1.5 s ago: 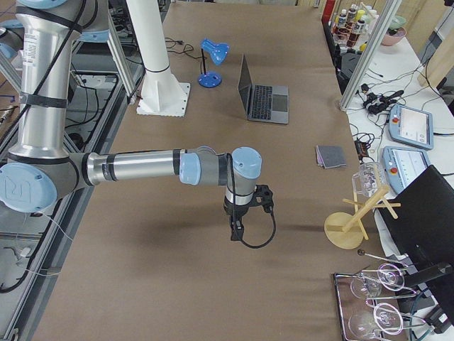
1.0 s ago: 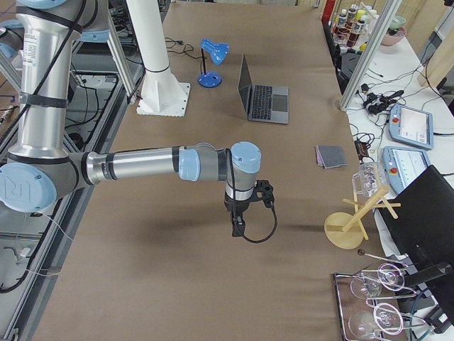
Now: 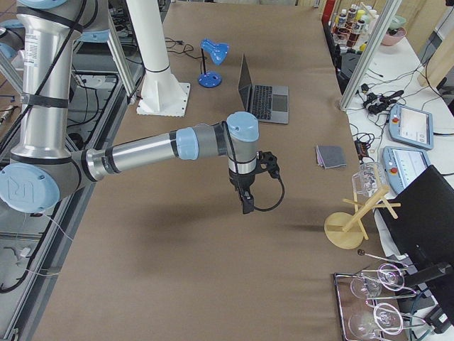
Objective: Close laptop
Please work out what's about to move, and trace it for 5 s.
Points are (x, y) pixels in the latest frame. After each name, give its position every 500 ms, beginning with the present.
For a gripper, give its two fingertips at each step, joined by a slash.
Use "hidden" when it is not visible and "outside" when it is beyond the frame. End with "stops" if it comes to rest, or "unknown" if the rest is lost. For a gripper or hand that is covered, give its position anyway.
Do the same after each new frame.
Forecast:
left gripper: (248, 214)/(248, 211) (250, 208)/(250, 205) (252, 201)/(253, 199) (250, 181)/(251, 180) (241, 160)/(243, 158) (229, 140)/(231, 138) (217, 119)/(219, 118) (212, 110)/(213, 108) (209, 103)/(210, 101) (212, 95)/(214, 94) (217, 94)/(219, 93)
right gripper: outside outside outside outside outside outside (245, 37)/(246, 36) (242, 47)/(243, 46) (237, 58)/(239, 57) (233, 63)/(235, 62) (233, 62)/(235, 61)

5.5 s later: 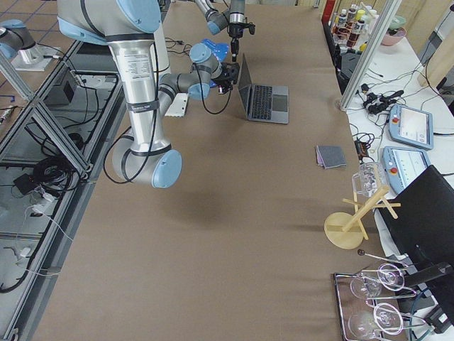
left gripper: (222, 94)/(223, 92) (228, 93)/(229, 91) (233, 91)/(235, 90) (243, 92)/(244, 91) (253, 93)/(254, 92) (262, 95)/(264, 94) (268, 99)/(269, 98) (273, 103)/(274, 101) (276, 105)/(277, 103) (277, 106)/(279, 105) (277, 121)/(278, 119)
right gripper: (233, 62)/(235, 60) (241, 60)/(242, 59) (248, 59)/(249, 57) (254, 59)/(255, 58) (260, 61)/(261, 59) (266, 63)/(267, 61) (272, 67)/(272, 66) (277, 72)/(278, 70) (279, 75)/(279, 74) (278, 77)/(279, 76) (276, 68)/(277, 66)

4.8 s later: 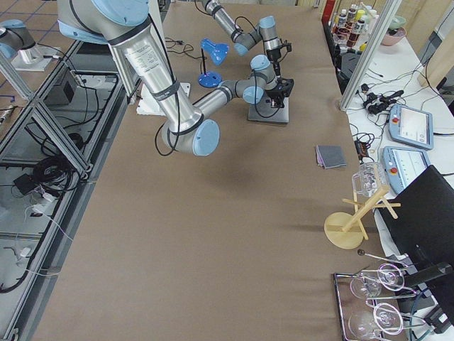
left gripper: (278, 107)/(279, 106) (275, 137)/(276, 135) (273, 166)/(273, 164) (266, 194)/(266, 192) (241, 219)/(241, 217) (216, 244)/(216, 241) (208, 251)/(208, 248) (207, 249)/(208, 246) stops
right gripper: (278, 79)/(279, 77) (274, 54)/(275, 53) (270, 29)/(271, 28) (267, 9)/(268, 9) outside outside outside outside outside outside outside

